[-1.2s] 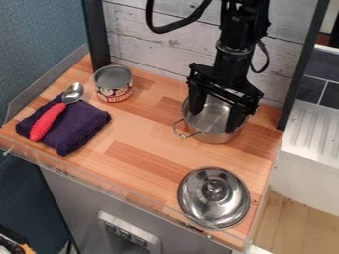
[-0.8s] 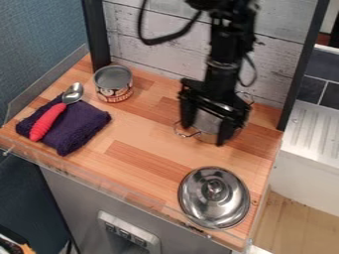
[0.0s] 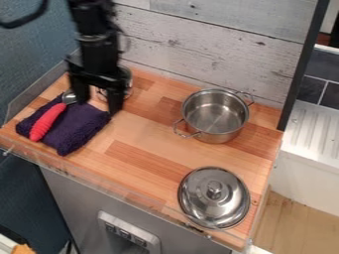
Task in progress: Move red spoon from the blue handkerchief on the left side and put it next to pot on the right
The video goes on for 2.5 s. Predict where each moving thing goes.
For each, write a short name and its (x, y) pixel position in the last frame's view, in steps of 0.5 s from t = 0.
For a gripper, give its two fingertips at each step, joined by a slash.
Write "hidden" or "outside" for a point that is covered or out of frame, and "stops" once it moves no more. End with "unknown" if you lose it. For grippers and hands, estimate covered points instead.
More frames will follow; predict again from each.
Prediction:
red-handled spoon: (55, 112) (55, 112) (55, 112) (64, 111) (105, 104) (137, 99)
black robot gripper: (83, 103)/(113, 115) (44, 107)/(71, 118) (42, 115)/(64, 123) (51, 118)/(68, 125) (93, 111)/(109, 118) (126, 105)/(142, 112)

